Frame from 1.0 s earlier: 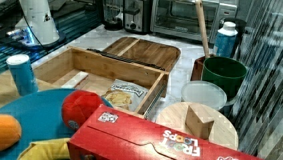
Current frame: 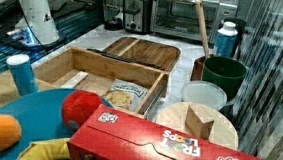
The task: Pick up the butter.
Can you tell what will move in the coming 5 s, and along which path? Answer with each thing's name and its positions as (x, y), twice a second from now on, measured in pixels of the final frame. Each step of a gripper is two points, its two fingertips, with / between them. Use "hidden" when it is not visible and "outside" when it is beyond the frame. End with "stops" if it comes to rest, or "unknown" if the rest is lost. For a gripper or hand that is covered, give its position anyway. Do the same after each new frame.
black robot gripper: outside (110, 19)/(135, 21) (103, 26)/(128, 28) (93, 35)/(119, 37) (84, 44)/(111, 47) (76, 54)/(103, 58) (68, 63)/(95, 69) (62, 72)/(87, 79) (60, 78)/(84, 85) (62, 84)/(85, 89) (64, 84)/(81, 89)

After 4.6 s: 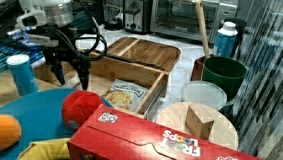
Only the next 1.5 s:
white butter box: (74, 83) (72, 81) (73, 77) (76, 71)
black robot gripper: (63, 85)/(85, 90) (64, 83)/(80, 88) (67, 78)/(79, 83) (70, 71)/(82, 75)

